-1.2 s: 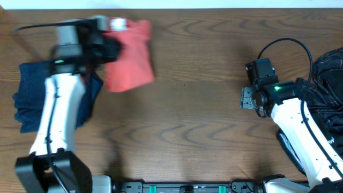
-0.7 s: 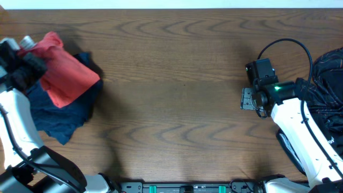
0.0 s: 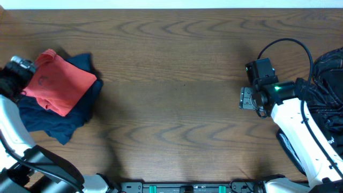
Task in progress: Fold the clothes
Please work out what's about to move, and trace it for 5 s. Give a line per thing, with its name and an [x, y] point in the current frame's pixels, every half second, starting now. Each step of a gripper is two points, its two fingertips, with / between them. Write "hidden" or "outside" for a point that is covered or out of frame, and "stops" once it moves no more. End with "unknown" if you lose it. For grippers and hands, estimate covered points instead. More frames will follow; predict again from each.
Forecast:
robot's left gripper: [22, 79]/[34, 61] [116, 80]/[138, 73] [110, 100]/[139, 102] [82, 128]/[118, 138] [79, 135]/[116, 145] [79, 135]/[116, 144] [79, 134]/[116, 144] [79, 134]/[116, 144] [79, 134]/[116, 144] [80, 135]/[116, 145] [93, 122]/[125, 128]
robot's right gripper: [246, 99]/[270, 102] [229, 78]/[256, 82] [243, 91]/[274, 96] [257, 118]/[288, 122] [258, 135]/[289, 139] [274, 126]/[305, 137] [265, 103]/[292, 111] [258, 104]/[285, 109] stops

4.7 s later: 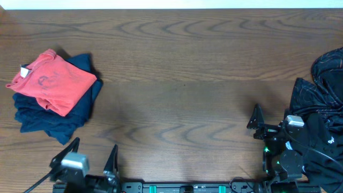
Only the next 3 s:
robot's left gripper: [81, 137]/[117, 143] [97, 110]/[127, 116] [100, 107]/[129, 111] stops

